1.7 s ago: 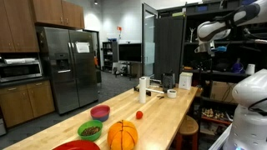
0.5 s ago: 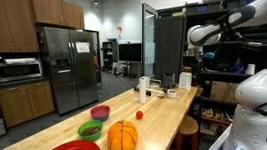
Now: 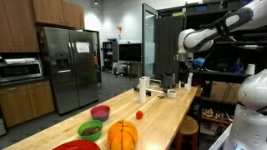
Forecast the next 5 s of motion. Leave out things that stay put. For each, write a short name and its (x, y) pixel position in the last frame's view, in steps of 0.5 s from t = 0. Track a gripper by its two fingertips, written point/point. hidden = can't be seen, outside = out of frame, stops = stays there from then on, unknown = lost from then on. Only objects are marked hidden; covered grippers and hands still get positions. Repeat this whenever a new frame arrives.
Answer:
gripper: (186, 84)/(183, 87) (174, 89)/(171, 94) (162, 92)/(159, 97) (149, 92)/(146, 97) (140, 94)/(135, 98) (131, 95)/(123, 99) (123, 96)/(114, 100) (120, 95)/(111, 98) (120, 95)/(111, 99) (120, 95)/(111, 99) (120, 98)/(111, 102)

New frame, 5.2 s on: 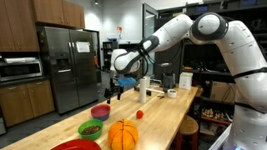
pink and blue stacked bowls: (101, 113) (101, 113) (101, 113) (102, 113) (106, 112) (115, 110) (126, 108) (131, 107) stops
gripper: (118, 100)/(109, 103) (115, 103)/(106, 107) (114, 107)/(105, 112) (117, 107)/(108, 112) (122, 104)/(113, 109) (131, 101)/(123, 107) (142, 100)/(134, 105) (145, 98)/(137, 102) (138, 94)/(129, 99) (127, 93)/(118, 97) (115, 97)/(107, 103)

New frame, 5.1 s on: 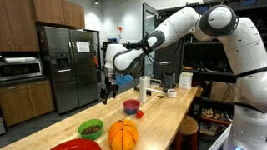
green bowl: (91, 130) (91, 130) (91, 130) (91, 130) (91, 130) (91, 130) (90, 129) (90, 126) (95, 117) (100, 106) (105, 96)
brown food pellets: (91, 130) (91, 130) (91, 130) (91, 130) (91, 130) (91, 130) (90, 130) (90, 127) (95, 118) (100, 106) (105, 96)
gripper: (114, 98)/(105, 104) (103, 107)/(95, 114) (94, 113)/(90, 121) (88, 115)/(90, 122) (86, 117)/(91, 123) (84, 120)/(89, 126) (85, 123)/(86, 125) (87, 121)/(87, 121) (94, 112)/(94, 113) (101, 101)/(101, 101) (107, 92)/(107, 92)

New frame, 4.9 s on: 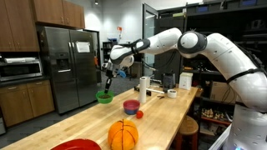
green bowl: (105, 97) (110, 92) (114, 90) (117, 90) (121, 88) (124, 88) (126, 91) (126, 93) (126, 93) (127, 93) (130, 91)
brown food pellets: (105, 97) (110, 92) (114, 90) (117, 90) (121, 89) (124, 88) (126, 91) (126, 93) (126, 93) (127, 93) (130, 91)
gripper: (106, 93)/(106, 93) (112, 88)/(112, 89) (117, 87)/(117, 87) (121, 86)/(121, 86) (125, 85)/(125, 86) (129, 86)/(129, 86) (132, 89)/(132, 89) (132, 90)/(132, 90) (132, 89)/(132, 89) (132, 90)/(132, 91) (136, 87)/(136, 87)

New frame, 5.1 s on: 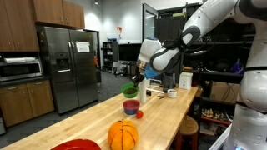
green bowl: (130, 91) (129, 92) (130, 93) (133, 93) (134, 93) stops
brown food pellets: (130, 91) (129, 93) (130, 94) (133, 94) (134, 95) (133, 95) (133, 96) (133, 97) stops

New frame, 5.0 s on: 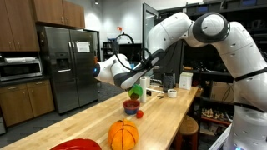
green bowl: (135, 92) (135, 93) (134, 92) (133, 92) (133, 92) (134, 92) (134, 92) (134, 92) (133, 92) (132, 92) (130, 92)
brown food pellets: (134, 99) (133, 101) (132, 102) (132, 104) stops
gripper: (134, 84)/(134, 84) (134, 85)/(134, 85) (132, 85)/(132, 85) (132, 84)/(132, 85) (132, 84)/(132, 85) (132, 84)/(132, 84) (132, 84)/(132, 84) (131, 83)/(131, 84) (131, 84)/(131, 84) (130, 83)/(130, 83) (127, 83)/(127, 84)

